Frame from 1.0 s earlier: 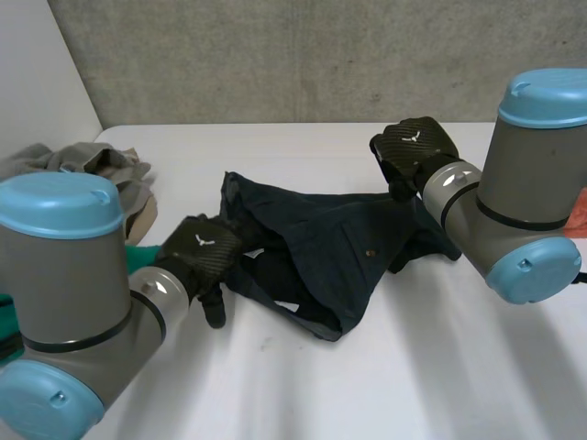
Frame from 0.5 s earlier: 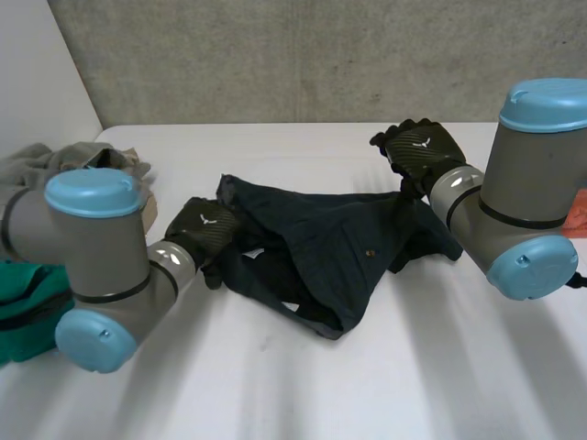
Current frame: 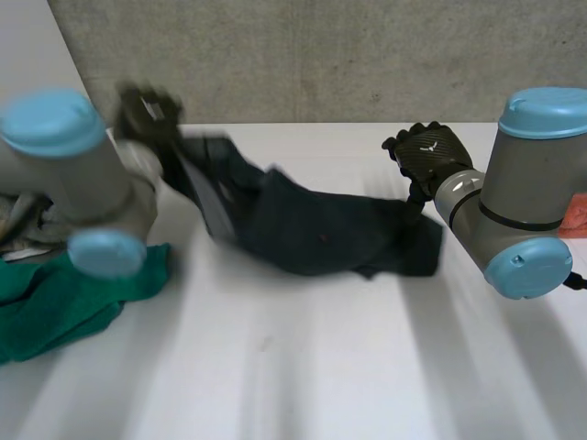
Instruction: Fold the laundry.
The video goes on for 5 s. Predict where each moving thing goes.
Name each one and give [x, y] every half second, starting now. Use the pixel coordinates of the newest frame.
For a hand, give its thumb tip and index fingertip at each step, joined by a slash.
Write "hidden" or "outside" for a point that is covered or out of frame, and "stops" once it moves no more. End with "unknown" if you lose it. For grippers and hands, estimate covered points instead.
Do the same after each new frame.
dark navy shorts: [298, 216] [206, 137] [258, 198] [287, 235] [296, 192] [307, 141] [309, 206] [313, 224] [313, 224] [313, 214] [293, 78]
left black-gloved robot hand: [171, 161]/[181, 137] [290, 45]/[305, 21] [271, 120]/[303, 58] [211, 194]/[251, 162] [197, 166]/[215, 149] outside [197, 117]/[211, 71] [193, 194]/[210, 128] [207, 296]/[225, 268] [198, 275]/[216, 257] outside
right black-gloved robot hand: [410, 220]/[384, 147] [432, 198]/[414, 122] [436, 213]/[420, 139] [404, 252]/[372, 213] [408, 192]/[399, 171] outside [416, 120]/[404, 72] [413, 196]/[392, 130] [413, 294]/[392, 263] [414, 267]/[395, 239] outside

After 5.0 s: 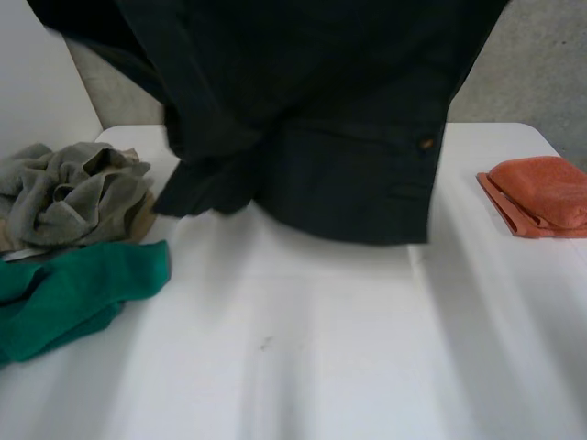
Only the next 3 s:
dark navy shorts: [293, 78] [312, 172] [327, 247] [327, 247] [327, 247] [323, 257] [339, 265]
left black-gloved robot hand: outside outside [199, 148]/[204, 69] [223, 345]/[250, 283] [248, 375]/[269, 340] [229, 368]/[252, 340] [223, 258]/[241, 239]
right black-gloved robot hand: outside outside [422, 161]/[422, 87] [456, 277]/[424, 231] [453, 294]/[424, 271] [471, 310]/[439, 284] [451, 271]/[427, 252]

